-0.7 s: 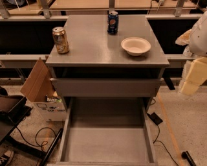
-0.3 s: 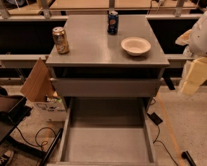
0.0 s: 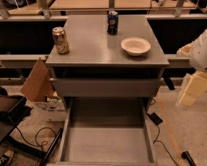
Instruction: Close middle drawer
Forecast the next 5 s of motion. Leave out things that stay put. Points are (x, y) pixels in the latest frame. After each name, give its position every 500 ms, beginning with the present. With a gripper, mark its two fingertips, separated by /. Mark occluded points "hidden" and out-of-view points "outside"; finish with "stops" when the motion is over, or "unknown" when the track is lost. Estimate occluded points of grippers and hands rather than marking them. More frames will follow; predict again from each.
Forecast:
gray drawer: (105, 135) (105, 135) (105, 135) (105, 135) (105, 135) (105, 135) (105, 135) (105, 135) (106, 133) (106, 130) (105, 126)
robot gripper: (177, 53)/(179, 107) (178, 82)/(171, 128) (172, 119)/(164, 142) (168, 153)/(164, 160) (166, 165)/(164, 165) (166, 165)/(164, 165) outside outside outside outside (127, 165)/(129, 165)

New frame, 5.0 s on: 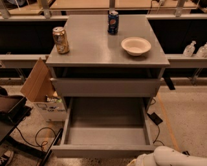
gray drawer: (105, 126) (105, 122) (105, 120) (105, 118) (106, 117) (106, 113) (106, 111) (106, 109) (106, 107) stops
robot gripper: (127, 165)/(129, 165) (119, 158)/(121, 161) (115, 151)/(117, 154) (113, 143)/(116, 146) (111, 135)/(115, 138) (110, 132)/(114, 135) (109, 127)/(113, 130) (109, 121)/(113, 124) (112, 117)/(114, 119) (114, 113)/(116, 116) (115, 118)/(118, 121)

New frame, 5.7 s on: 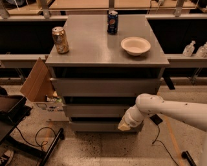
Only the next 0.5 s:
robot gripper: (118, 127)/(122, 130) (128, 139)/(133, 142)

